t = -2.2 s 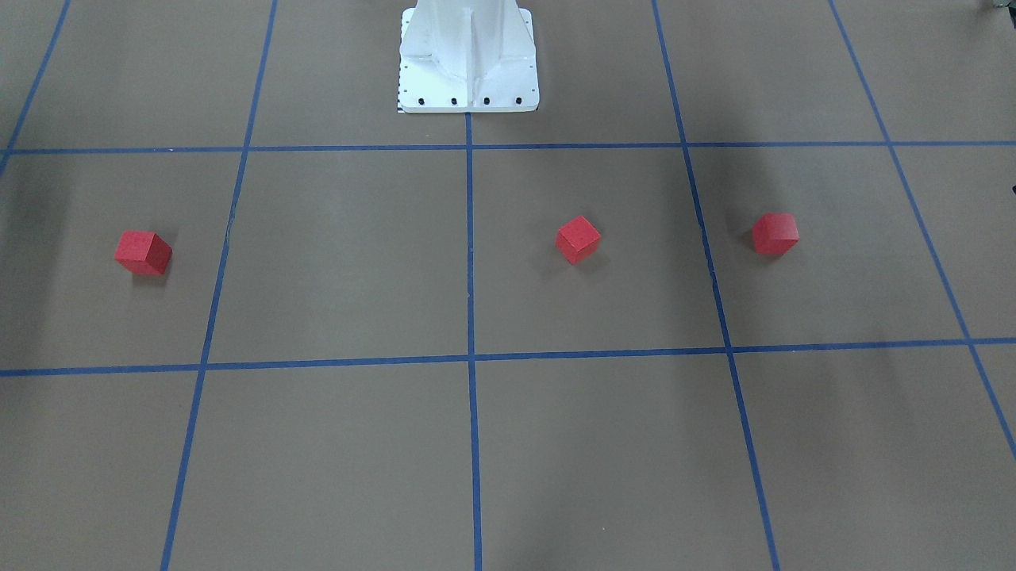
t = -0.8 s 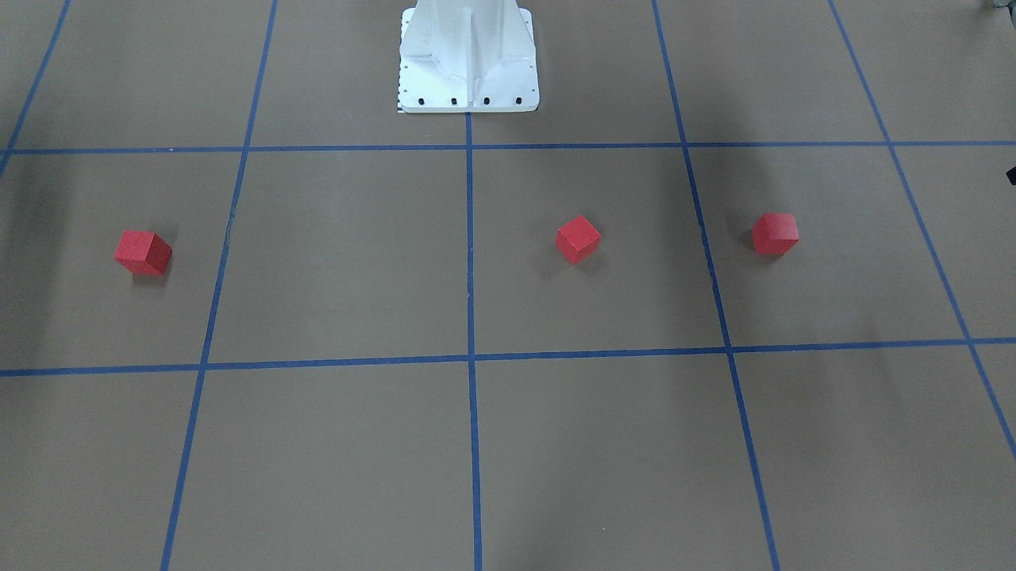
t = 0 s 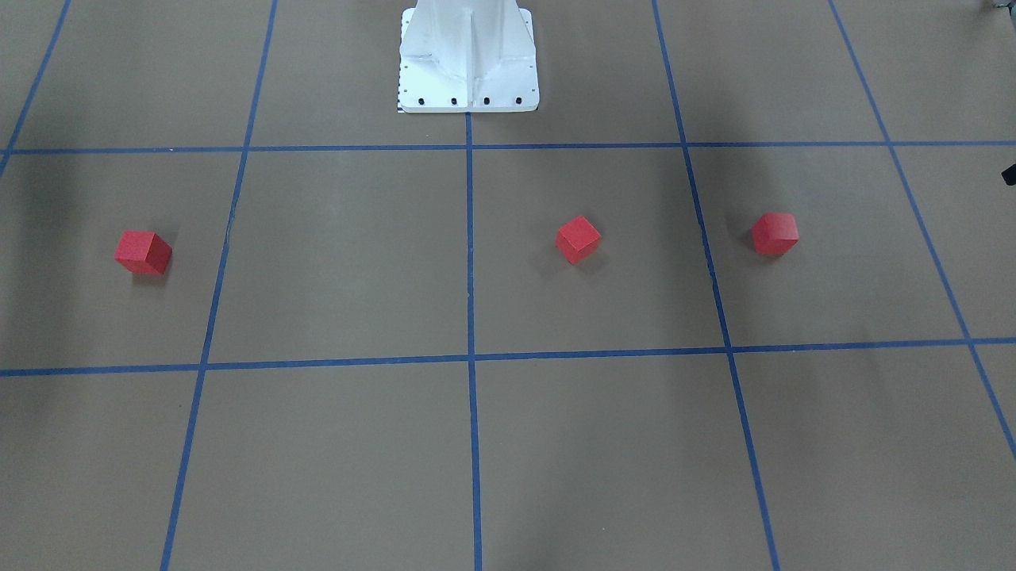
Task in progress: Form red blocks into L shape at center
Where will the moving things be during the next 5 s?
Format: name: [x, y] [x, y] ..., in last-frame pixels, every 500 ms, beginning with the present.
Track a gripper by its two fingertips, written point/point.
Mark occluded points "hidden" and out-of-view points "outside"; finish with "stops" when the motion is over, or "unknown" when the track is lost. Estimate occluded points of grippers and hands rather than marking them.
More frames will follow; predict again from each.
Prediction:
red cube: [143, 254] [143, 254] [143, 254] [143, 254] [143, 254] [156, 252] [178, 248] [201, 245] [281, 234] [375, 221] [465, 209]
robot's left gripper: outside/[1009, 182] outside/[1002, 180] outside/[1001, 180] outside/[1000, 181] outside/[1000, 181] outside/[1000, 181] outside/[1000, 180] outside/[993, 178] outside/[982, 174] stops
robot's right gripper: outside [26, 220]/outside [111, 224]/[53, 222] [150, 232]/[93, 229] [162, 246]/[105, 243] [166, 262]/[114, 260] [159, 263]/[122, 261] [196, 252]/[165, 253] [355, 236]/[324, 237] [470, 222]/[439, 221] [481, 221]/[449, 220]

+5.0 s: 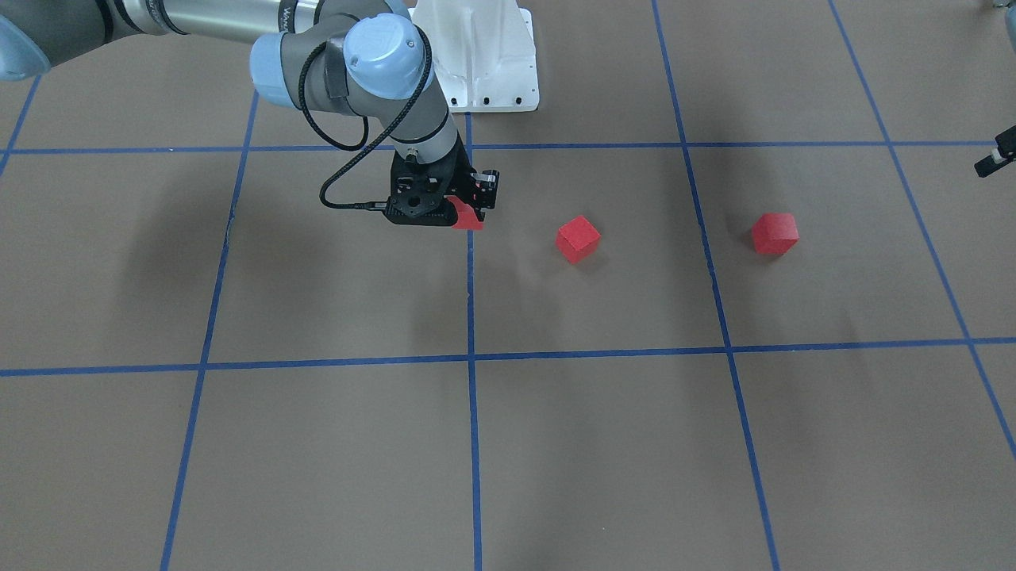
robot's left gripper: outside/[980, 173] outside/[980, 173] outside/[981, 172] outside/[980, 170] outside/[980, 169] outside/[980, 169] outside/[976, 171] [940, 194]/[894, 192] [764, 200]/[718, 210] [701, 198]/[655, 210] [642, 209]/[599, 229]
robot's right gripper: [481, 221]/[449, 220] [483, 223]/[452, 222] [482, 225]/[452, 224] [482, 224]/[452, 222] [481, 223]/[452, 222] [479, 224]/[450, 223] [492, 218]/[443, 217] [445, 208]/[388, 207] [316, 241]/[257, 236] [227, 257]/[166, 251] [167, 261]/[103, 256]

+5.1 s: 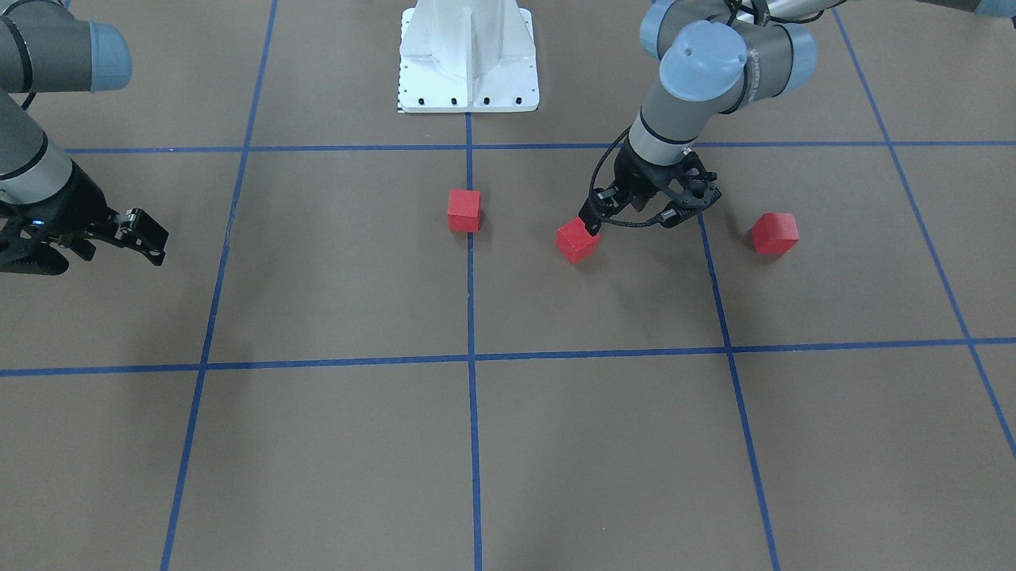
red cube: [578, 239] [578, 239] [579, 239] [577, 240] [564, 240] [552, 241] [520, 240] [481, 238] [469, 237] stops
robot's left gripper: [634, 210]/[591, 231] [610, 220]/[569, 245] [607, 222]/[567, 249] [603, 227]/[565, 252] [592, 234]/[568, 249] [571, 236]/[543, 246] [527, 244]/[495, 248] [493, 243]/[462, 245] [484, 246]/[452, 247] stops

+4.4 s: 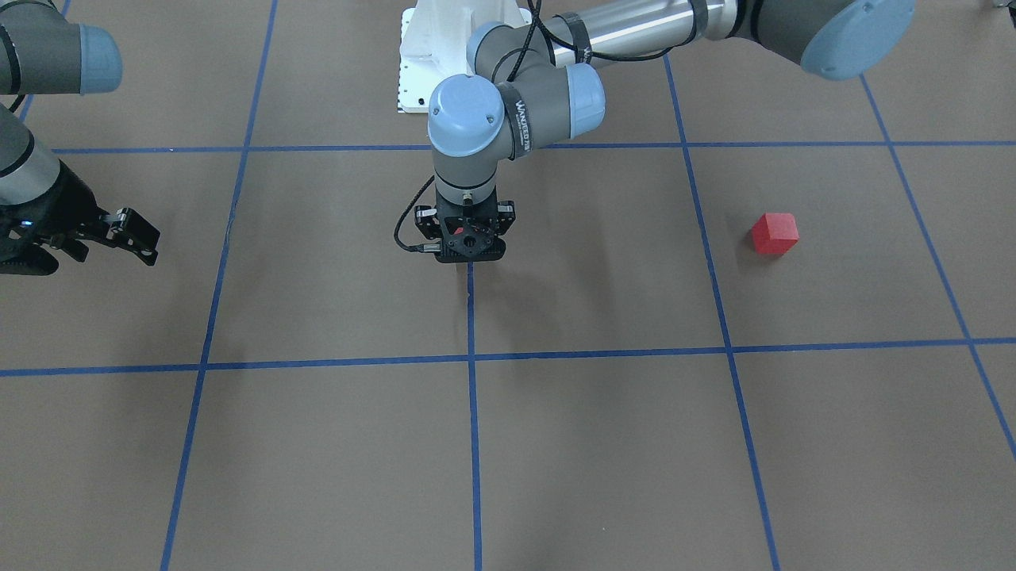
robot's left gripper: [482, 242]/[450, 243] [482, 239]/[451, 241] [485, 239]/[454, 240] [485, 237]/[454, 239] [484, 235]/[453, 237] [483, 235]/[453, 236] [487, 233]/[445, 234] [511, 231]/[456, 232] [677, 215]/[622, 208] [799, 214]/[743, 201] [816, 217]/[759, 203]

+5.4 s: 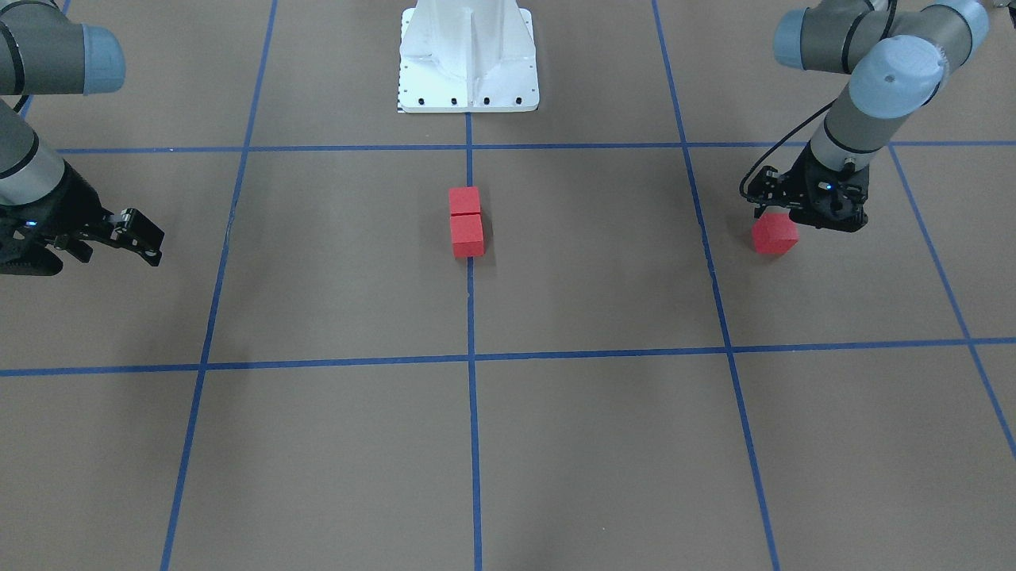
red cube: [775, 233] [775, 233] [775, 233] [770, 233] [760, 232] [719, 232] [661, 231] [608, 228] [556, 224] [522, 223] [513, 226]
robot's left gripper: [815, 225]/[759, 214] [816, 233]/[761, 229] [814, 242]/[760, 242] [803, 247]/[754, 247] [785, 241]/[745, 240] [742, 243]/[712, 242] [667, 229]/[640, 241] [600, 234]/[588, 261] [548, 214]/[548, 243] [527, 208]/[531, 236] [519, 212]/[523, 239]

